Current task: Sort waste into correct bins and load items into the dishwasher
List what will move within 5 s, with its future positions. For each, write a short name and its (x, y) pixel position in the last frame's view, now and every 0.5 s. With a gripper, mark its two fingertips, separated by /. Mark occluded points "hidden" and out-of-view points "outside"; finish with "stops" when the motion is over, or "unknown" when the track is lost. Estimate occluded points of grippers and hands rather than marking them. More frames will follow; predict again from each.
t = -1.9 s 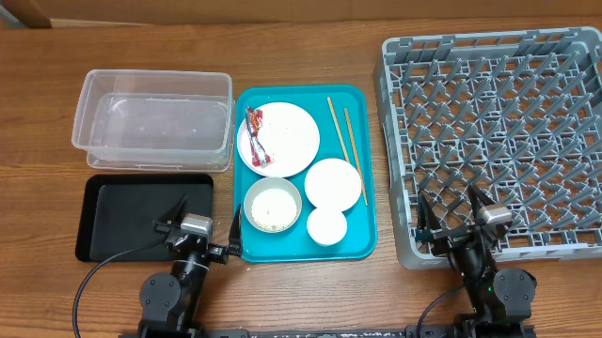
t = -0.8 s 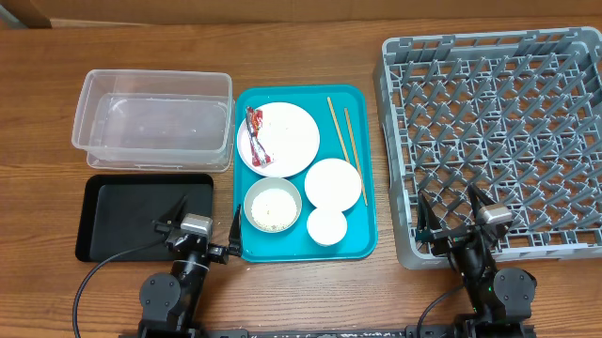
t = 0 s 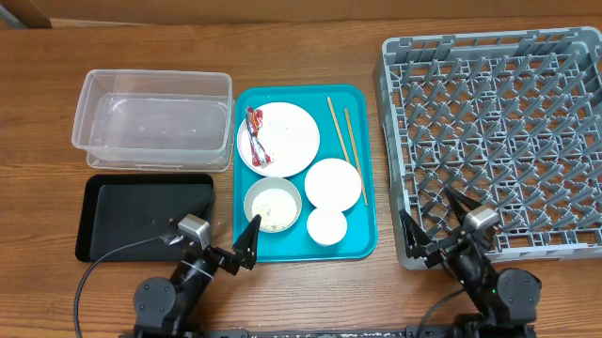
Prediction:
white cup: (326, 226) (326, 226) (326, 226) (326, 226) (319, 207) (309, 184) (304, 171) (300, 170) (385, 159) (443, 214) (434, 228)
robot's left gripper: (215, 197)/(258, 216) (221, 194)/(264, 202) (259, 225)/(294, 224) (295, 214)/(326, 219) (313, 232)/(314, 232) (288, 169)/(288, 169) (293, 172)/(293, 172) (295, 175)/(294, 171) (287, 180)/(298, 171) (276, 182)/(296, 173) (267, 188)/(292, 178)
robot's right gripper: (403, 210)/(445, 188) (416, 187)/(461, 172) (395, 177)/(431, 170) (393, 177)/(429, 170) (393, 177)/(428, 170) (366, 189)/(385, 161) (312, 184)/(325, 158) (311, 184)/(317, 166) (386, 164)/(406, 160) (444, 217)/(473, 228) (424, 210)/(473, 230)

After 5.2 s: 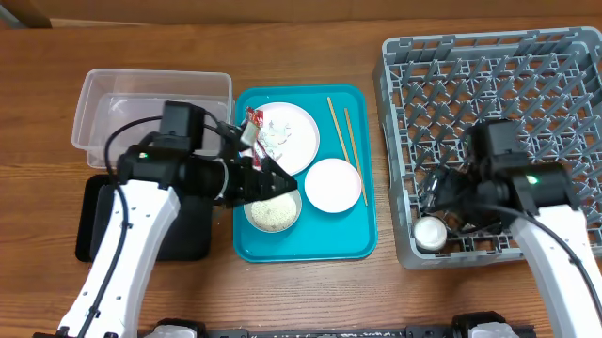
grey bowl: (273, 205) (273, 205) (273, 205) (257, 211) (206, 205) (174, 204) (165, 193) (155, 188) (164, 188) (192, 193) (227, 202)
white rice: (273, 208) (273, 208) (273, 208) (256, 216) (201, 212) (168, 219) (167, 226) (156, 223) stops
robot's left gripper: (270, 193)/(298, 187) (279, 191)/(316, 197) (289, 214)/(302, 216) (288, 211)/(288, 211) (224, 194)/(224, 194) (184, 190)/(184, 190) (156, 181)/(156, 181) (152, 179)/(152, 179) (162, 182)/(162, 182) (189, 184)/(189, 184) (269, 212)/(270, 212)
robot's right gripper: (424, 189)/(470, 209) (405, 159)/(446, 169) (394, 168)/(429, 173) stops

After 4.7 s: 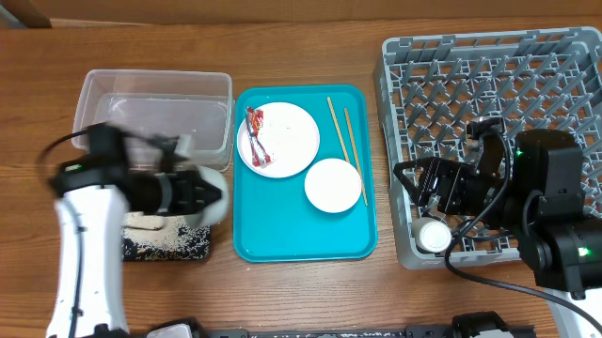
grey bowl: (207, 196) (240, 206) (273, 216) stops
crumpled white napkin: (276, 134) hidden hidden hidden (285, 78) hidden hidden (170, 113) (170, 113) hidden (170, 113)
red wrapper: (257, 136) hidden hidden (257, 136) (256, 135) (256, 134) (256, 134) (257, 136) (261, 141) (198, 134) hidden
robot's left gripper: (224, 195)/(224, 195) (285, 217)/(291, 217) (258, 147)/(286, 147) (265, 137)/(292, 139) (280, 127)/(280, 127) (193, 115)/(205, 112) (250, 113)/(277, 115) (250, 143)/(262, 145) (264, 137)/(264, 137) (169, 119)/(201, 112) (168, 126)/(213, 119)

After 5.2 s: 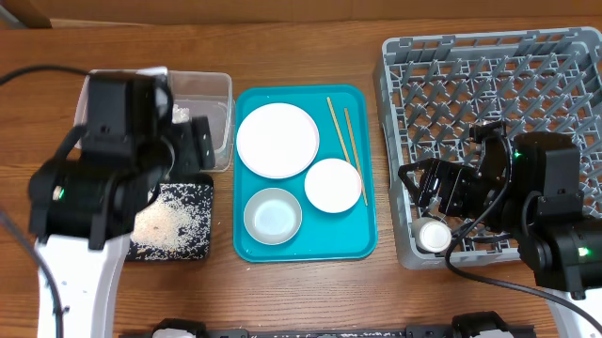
white rice: (162, 222) (162, 222) (160, 221) (155, 217) (154, 217) (148, 217) stops
pale pink bowl: (333, 185) (333, 185) (333, 185) (333, 185) (333, 185) (333, 185) (333, 185) (333, 185) (333, 185) (384, 167) (470, 137)
robot's left gripper: (156, 140)/(208, 134) (147, 172)/(208, 165) (145, 174)/(207, 167) (112, 181)/(177, 171) (158, 200)/(210, 197) (175, 199)/(223, 199) stops
robot's right gripper: (400, 172)/(441, 179) (399, 171)/(440, 179) (394, 168)/(435, 178) (390, 166)/(430, 179) (389, 166)/(429, 179) (389, 166)/(429, 179) (389, 166)/(429, 179) (338, 190)/(378, 190) (343, 193)/(376, 192) (366, 196)/(367, 196) (477, 129)/(477, 129)

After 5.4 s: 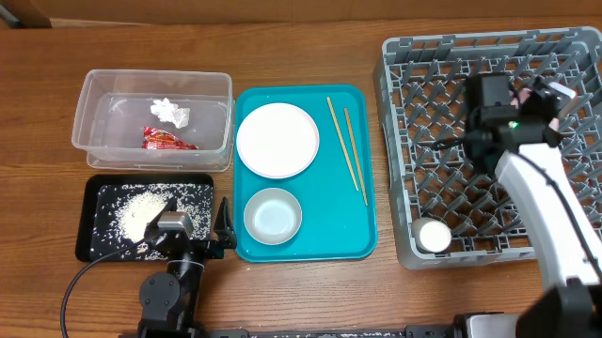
grey bowl: (273, 216) (273, 216) (273, 216) (273, 216) (273, 216) (273, 216) (294, 202) (400, 130) hidden (576, 122) (553, 115)
pale pink bowl: (538, 113) (557, 129) (532, 127) (511, 127) (479, 153) (469, 162) (468, 162) hidden (468, 162) stops
robot's right gripper: (552, 143)/(552, 143) (572, 155)/(572, 155) (533, 145)/(533, 145) (523, 149)/(523, 149) (461, 158)/(487, 161) (311, 188)/(339, 183) (307, 223)/(307, 223) (412, 142)/(412, 142) (592, 145)/(592, 145) (600, 167)/(600, 167) (541, 145)/(550, 147)

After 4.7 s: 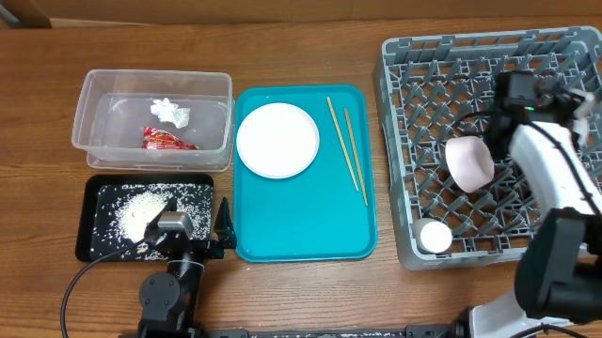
grey bowl: (576, 122) (538, 110) (540, 112) (528, 113) (530, 112) (527, 115) (566, 100) hidden hidden (544, 137) (522, 158)
robot's right gripper: (575, 152)/(577, 152) (528, 143)/(529, 143) (523, 139)/(525, 140) (532, 100)/(564, 119) (540, 123)/(554, 141) (542, 143)/(543, 143) (600, 129)/(600, 130) outside (574, 148)/(574, 149) (531, 145)/(547, 148) (434, 134)/(454, 138)

